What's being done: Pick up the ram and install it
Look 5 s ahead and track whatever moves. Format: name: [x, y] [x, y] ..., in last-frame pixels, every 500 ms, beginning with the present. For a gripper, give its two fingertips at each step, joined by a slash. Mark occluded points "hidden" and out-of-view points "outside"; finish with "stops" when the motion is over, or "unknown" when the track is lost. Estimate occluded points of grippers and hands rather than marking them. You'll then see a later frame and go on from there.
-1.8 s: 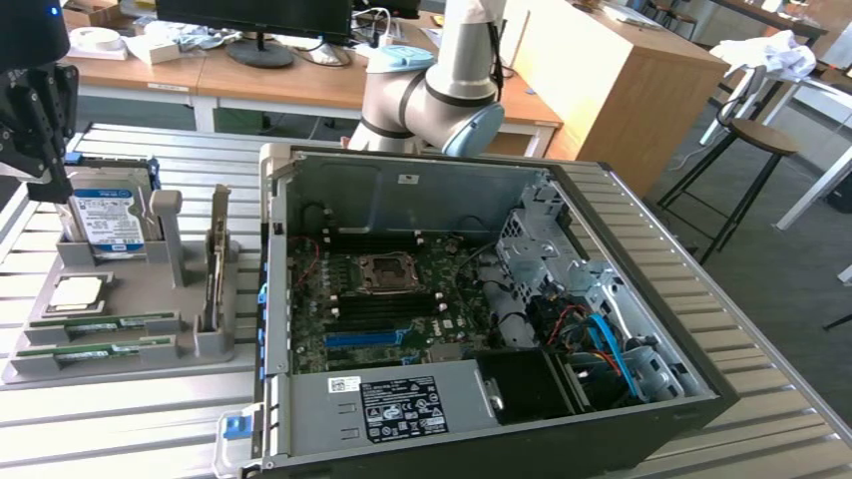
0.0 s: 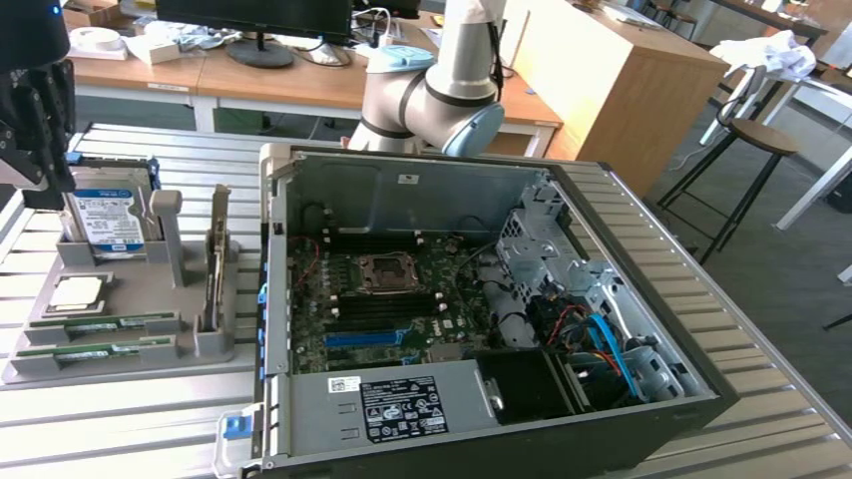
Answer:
gripper: [58, 191]/[48, 206] [59, 193]/[50, 209] [63, 201]/[54, 217] [66, 209]/[58, 225] [69, 216]/[60, 232] [71, 221]/[63, 237] [73, 226]/[65, 242] [75, 232]/[68, 248] [78, 239]/[71, 255] [81, 245]/[73, 261] [83, 251]/[75, 267]

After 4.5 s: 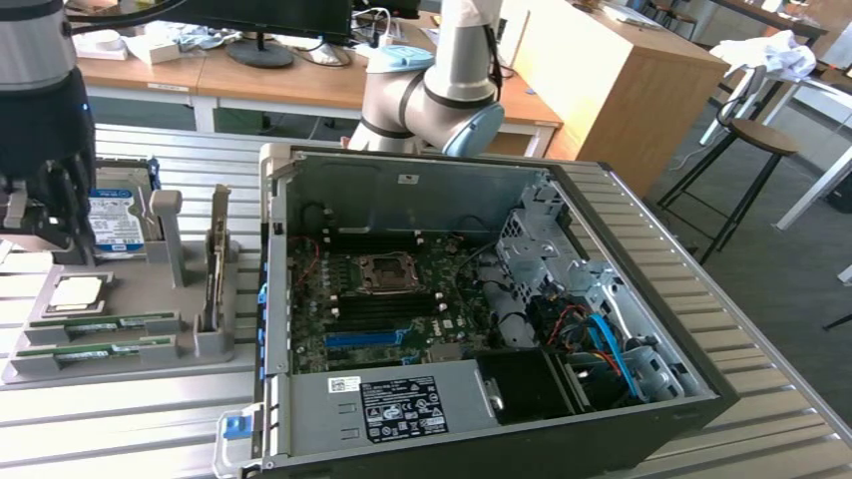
gripper: [81, 245]/[73, 261] [83, 251]/[75, 267] [85, 257]/[78, 273] [87, 262]/[80, 278] [89, 266]/[82, 282] [89, 268]/[82, 284] stops

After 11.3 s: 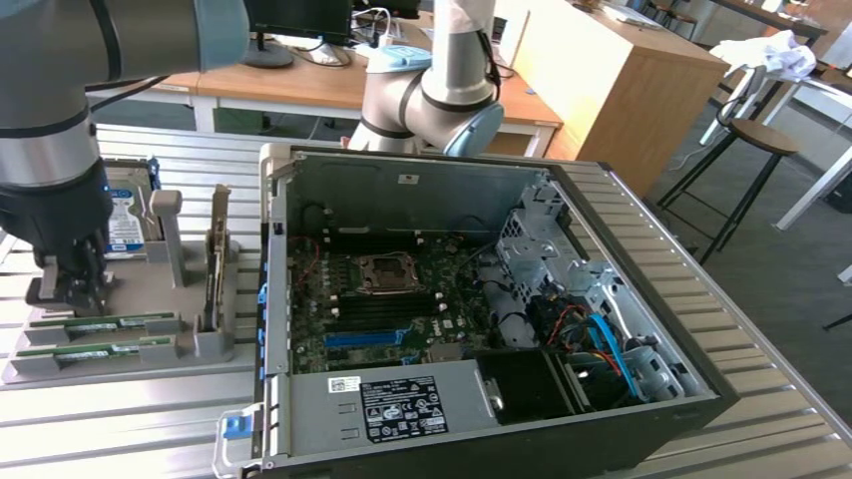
gripper: [97, 298]/[91, 314] [98, 300]/[92, 316] [98, 302]/[93, 318] [98, 303]/[93, 319] [96, 306]/[91, 323] [95, 310]/[90, 327] [95, 311]/[89, 328] [95, 313]/[90, 329] [97, 316]/[91, 333] [98, 319]/[93, 336] [100, 323]/[94, 339]

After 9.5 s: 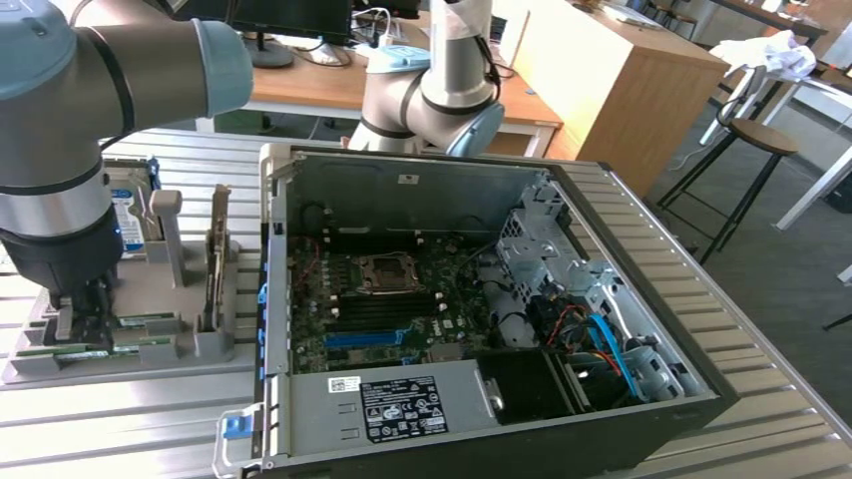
gripper: [106, 329]/[102, 346] [113, 329]/[109, 345] [117, 329]/[113, 345] [117, 330]/[114, 346] [118, 332]/[114, 349] stops

